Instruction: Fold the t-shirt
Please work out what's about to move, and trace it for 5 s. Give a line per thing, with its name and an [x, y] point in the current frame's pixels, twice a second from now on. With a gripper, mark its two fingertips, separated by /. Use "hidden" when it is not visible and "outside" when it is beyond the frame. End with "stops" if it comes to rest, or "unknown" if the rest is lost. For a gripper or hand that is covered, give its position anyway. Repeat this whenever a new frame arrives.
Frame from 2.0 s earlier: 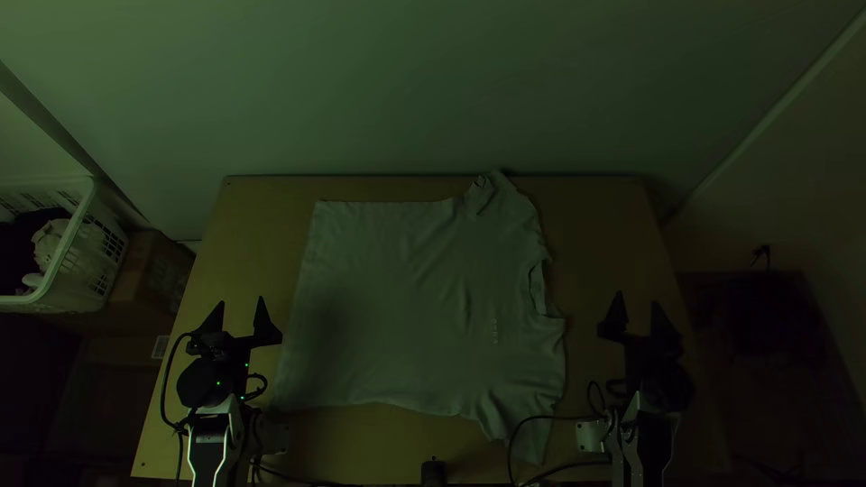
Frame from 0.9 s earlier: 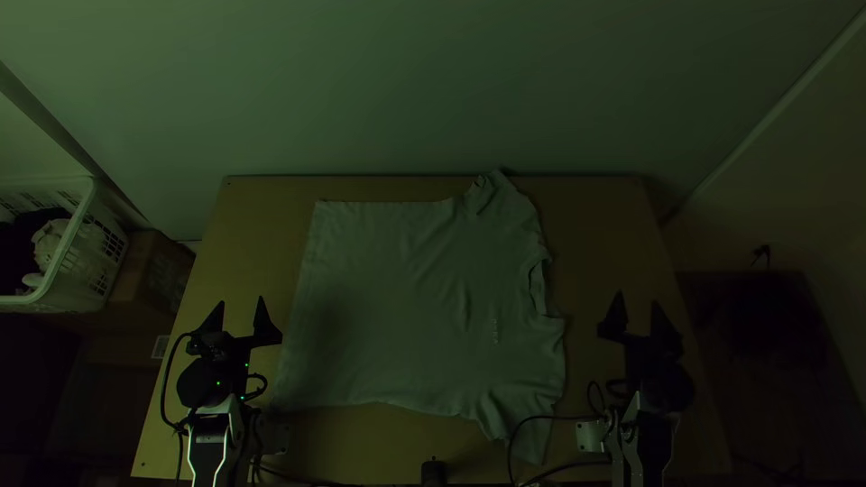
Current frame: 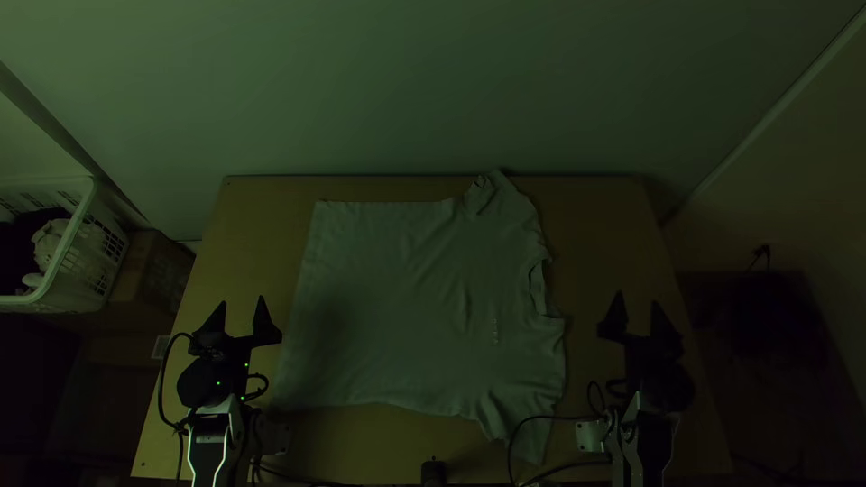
robot's left gripper: [225, 303]/[267, 297] [228, 303]/[269, 297] [222, 297]/[264, 292] [204, 242]/[251, 237] [207, 176]/[253, 172] [242, 157]/[282, 156] [269, 170]/[304, 169] [292, 195]/[324, 196] [295, 202]/[326, 204] [297, 203]/[328, 205] [306, 202]/[336, 207]
robot's right gripper: [616, 290]/[654, 300] [615, 290]/[652, 300] [631, 275]/[672, 285] [647, 223]/[692, 233] [626, 163]/[671, 170] [578, 143]/[619, 147] [555, 145]/[592, 149] [543, 157]/[578, 161] [539, 164]/[573, 168] stops

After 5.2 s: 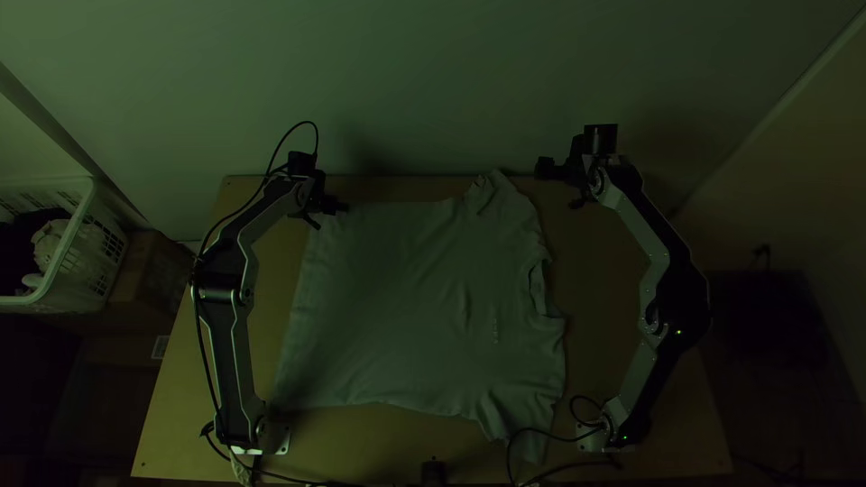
light grey t-shirt: [428, 308] [428, 308] [426, 308] [426, 308] [426, 308] [425, 307] [425, 307] [425, 312] [424, 320] [424, 329] [424, 330]
robot's left gripper: [310, 203]/[340, 209] [303, 202]/[334, 207] [295, 205]/[326, 209] [294, 205]/[325, 209] [293, 204]/[325, 208] [289, 202]/[321, 204] [281, 199]/[314, 199] [293, 214]/[298, 214] [292, 225]/[292, 225] [289, 246]/[289, 246] [294, 255]/[294, 255]
robot's right gripper: [537, 164]/[571, 168] [532, 165]/[565, 170] [516, 179]/[546, 183] [507, 191]/[536, 195] [502, 195]/[531, 198] [511, 193]/[541, 197] [513, 191]/[544, 195] [516, 206]/[548, 209] [518, 228]/[552, 228] [523, 251]/[558, 250] [521, 268]/[556, 267]

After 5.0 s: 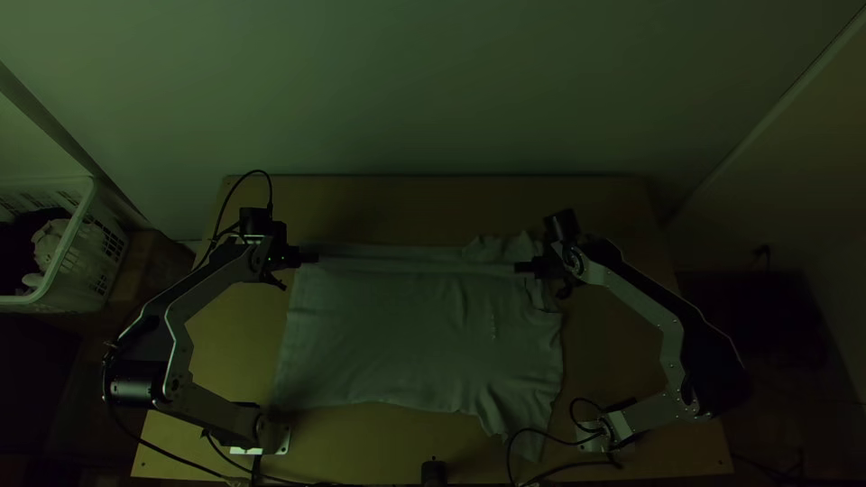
robot's left gripper: [294, 255]/[294, 255] [281, 262]/[314, 262] [277, 258]/[311, 258] [262, 292]/[299, 297] [249, 345]/[287, 357] [242, 382]/[278, 400] [244, 389]/[275, 411] [250, 388]/[278, 411] [255, 387]/[282, 411] [259, 382]/[284, 409] [260, 379]/[287, 403]
robot's right gripper: [521, 268]/[556, 267] [527, 279]/[562, 278] [546, 277]/[585, 279] [563, 307]/[604, 308] [561, 325]/[603, 326] [547, 336]/[587, 342] [541, 344]/[579, 352] [536, 341]/[574, 349] [531, 365]/[569, 371] [528, 379]/[566, 382] [528, 395]/[567, 395]

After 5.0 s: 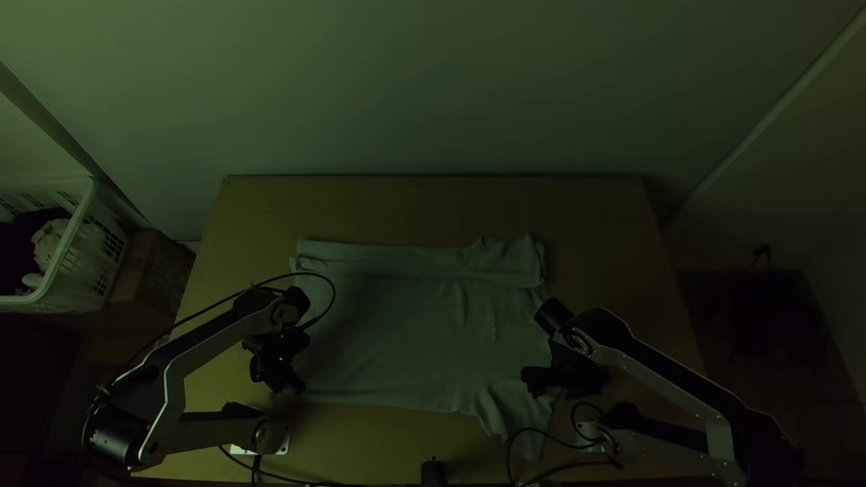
light grey t-shirt: [424, 330] [424, 329] [424, 329] [424, 324] [425, 310] [424, 298] [423, 290] [422, 283] stops
robot's left gripper: [260, 379]/[287, 403] [260, 372]/[288, 396] [260, 372]/[287, 395] [254, 361]/[284, 382] [254, 338]/[285, 356] [253, 305]/[286, 321] [259, 281]/[291, 296] [266, 256]/[297, 269] [279, 242]/[309, 252] [277, 236]/[306, 236] [267, 244]/[290, 235]
robot's right gripper: [528, 395]/[567, 395] [526, 407]/[565, 405] [520, 401]/[557, 396] [535, 386]/[574, 381] [537, 357]/[576, 355] [538, 325]/[577, 325] [535, 291]/[573, 293] [528, 271]/[565, 273] [525, 256]/[559, 259] [536, 244]/[572, 246] [565, 211]/[605, 217]

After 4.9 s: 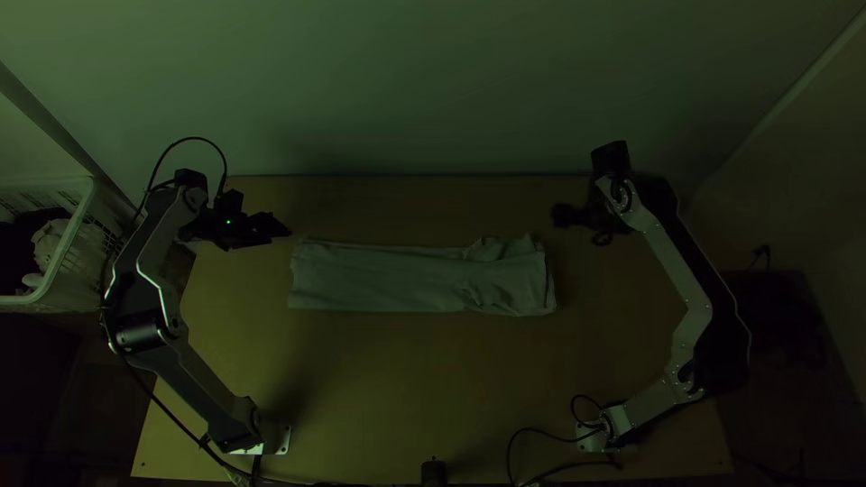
light grey t-shirt: [422, 277] [422, 277] [422, 277] [422, 277] [422, 277] [399, 277] [346, 275] [323, 274] [345, 273] [371, 274] [381, 275]
robot's left gripper: [269, 241]/[292, 233] [268, 256]/[288, 246] [280, 269]/[298, 260] [314, 269]/[332, 264] [316, 269]/[341, 267] [295, 275]/[323, 272] [219, 267]/[251, 260] [207, 252]/[243, 249] [266, 235]/[304, 240] [329, 244]/[367, 250] [376, 252]/[412, 261]
robot's right gripper: [559, 221]/[598, 225] [588, 187]/[631, 197] [593, 185]/[636, 195] [595, 183]/[639, 194] [594, 190]/[638, 201] [595, 199]/[638, 210] [600, 203]/[643, 214] [602, 202]/[645, 213] [602, 206]/[645, 217] [602, 213]/[645, 224] [602, 223]/[644, 234]

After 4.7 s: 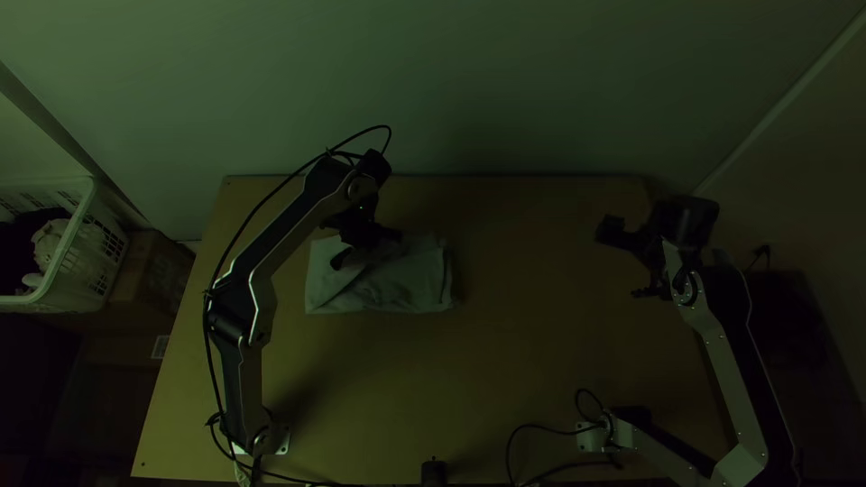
robot's left gripper: [348, 246]/[385, 253] [395, 257]/[431, 266] [412, 244]/[448, 247] [352, 199]/[389, 198] [246, 180]/[287, 174] [142, 201]/[192, 190] [143, 259]/[194, 247] [181, 290]/[228, 281] [207, 305]/[248, 296] stops
robot's right gripper: [603, 216]/[645, 227] [601, 228]/[643, 239] [591, 238]/[633, 246] [594, 207]/[639, 211] [634, 165]/[686, 171] [699, 178]/[764, 183] [687, 242]/[754, 244] [642, 274]/[698, 275] [607, 282]/[653, 284] [598, 291]/[639, 295] [598, 291]/[639, 295]

